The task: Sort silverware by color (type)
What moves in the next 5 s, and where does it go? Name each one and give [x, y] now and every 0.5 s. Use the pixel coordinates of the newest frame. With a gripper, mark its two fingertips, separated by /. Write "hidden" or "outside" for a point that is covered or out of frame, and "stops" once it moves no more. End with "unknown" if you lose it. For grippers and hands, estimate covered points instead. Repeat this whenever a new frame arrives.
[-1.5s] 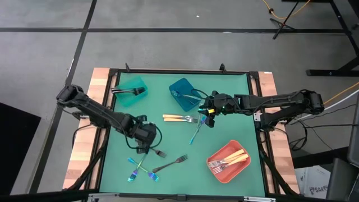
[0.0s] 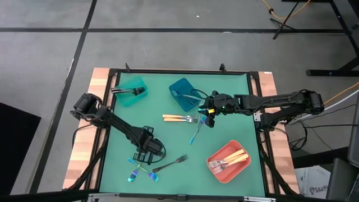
dark metal fork: [150, 148] [150, 148] [150, 148] [152, 145] [155, 140] hidden hidden hidden hidden [132, 82] [130, 82]
robot's left gripper: [147, 144]/[146, 147] [147, 145]/[146, 146] [147, 145]/[146, 146] [147, 145]/[147, 146] [151, 143]/[151, 143] [151, 125]/[151, 125] [143, 104]/[143, 104] [139, 93]/[139, 93] [135, 86]/[135, 87] [131, 82]/[131, 83] [128, 80]/[128, 81]

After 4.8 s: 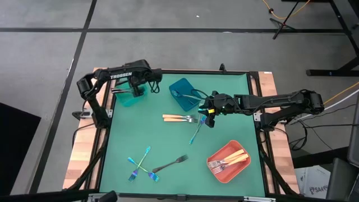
dark metal fork: [131, 81] [130, 83] [129, 86] [128, 89] hidden hidden hidden [128, 90] hidden [128, 90] [128, 90]
robot's left gripper: [128, 81]/[129, 81] [123, 86]/[123, 87] [121, 90]/[121, 90] [124, 91]/[124, 91] [124, 89]/[124, 91] [123, 90]/[123, 92] [122, 92]/[122, 95] [129, 88]/[130, 90] [150, 101]/[151, 103] [177, 120]/[178, 123] [177, 138]/[177, 141]

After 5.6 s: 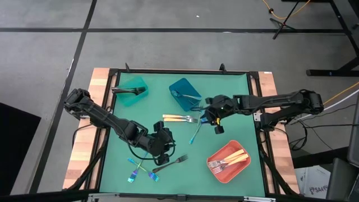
robot's left gripper: [175, 142]/[176, 145] [175, 141]/[176, 144] [175, 141]/[176, 144] [175, 141]/[176, 144] [175, 141]/[176, 144] [175, 141]/[176, 143] [175, 141]/[176, 143] [175, 140]/[176, 143] [175, 141]/[176, 144] [171, 137]/[172, 140] [172, 128]/[173, 130]
robot's right gripper: [202, 123]/[201, 119] [201, 127]/[200, 123] [202, 129]/[200, 126] [201, 127]/[199, 124] [201, 128]/[200, 125] [203, 129]/[201, 126] [203, 129]/[203, 128] [203, 129]/[202, 128] [202, 128]/[202, 128] [202, 127]/[202, 127] [201, 125]/[201, 125]

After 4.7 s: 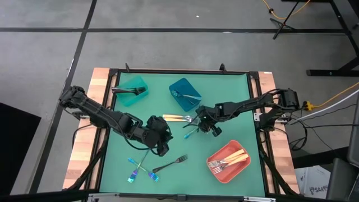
iridescent fork: [198, 129] [190, 129] [183, 129] [181, 125] [181, 125] [181, 125] [180, 125] [180, 125] [180, 125] [180, 125] [182, 117]
robot's left gripper: [172, 134]/[173, 137] [172, 126]/[173, 128] [167, 130]/[169, 132] [168, 131]/[169, 133] [169, 129]/[171, 131] [174, 128]/[175, 130] [173, 129]/[175, 131] [173, 131]/[174, 133] [173, 132]/[173, 132] [174, 131]/[174, 131] [174, 129]/[174, 129]
robot's right gripper: [201, 126]/[201, 126] [198, 125]/[198, 125] [186, 123]/[186, 123] [183, 122]/[183, 122] [183, 122]/[183, 122] [182, 122]/[182, 122] [180, 121]/[180, 121] stops

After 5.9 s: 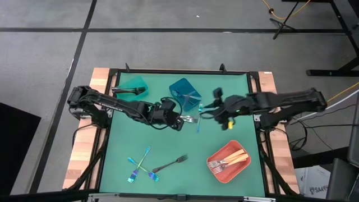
iridescent fork: [185, 104] [189, 103] [193, 102] [196, 106] [198, 108] [198, 108] [198, 108] [198, 108] [198, 108] [197, 106] [197, 103]
robot's left gripper: [179, 114]/[179, 114] [187, 113]/[187, 113] [189, 110]/[189, 110] [193, 113]/[193, 113] [194, 115]/[194, 115] [194, 115]/[194, 115] [194, 115]/[194, 115] [194, 115]/[194, 115] [193, 113]/[193, 114] [193, 113]/[194, 115] [190, 115]/[192, 119]
robot's right gripper: [204, 112]/[204, 108] [226, 104]/[226, 100] [213, 106]/[214, 102] [204, 106]/[204, 103] [200, 111]/[200, 107] [198, 113]/[197, 110] [193, 113]/[192, 110] [193, 112]/[192, 112] [192, 111]/[192, 111] [192, 109]/[192, 109] [193, 103]/[193, 103]

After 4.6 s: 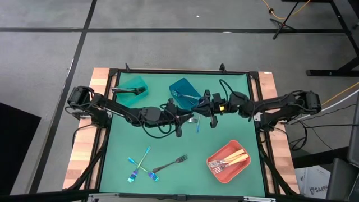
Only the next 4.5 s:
iridescent fork: [197, 106] [197, 102] [196, 94] [196, 89] [190, 92] [189, 95] [189, 93] stops
robot's left gripper: [193, 112]/[194, 115] [189, 117]/[190, 121] [183, 124]/[184, 127] stops
robot's right gripper: [192, 108]/[192, 108] [193, 103]/[193, 103] [194, 96]/[194, 96] [192, 89]/[192, 89] [188, 94]/[188, 94] [188, 97]/[188, 97] [189, 94]/[189, 94] stops

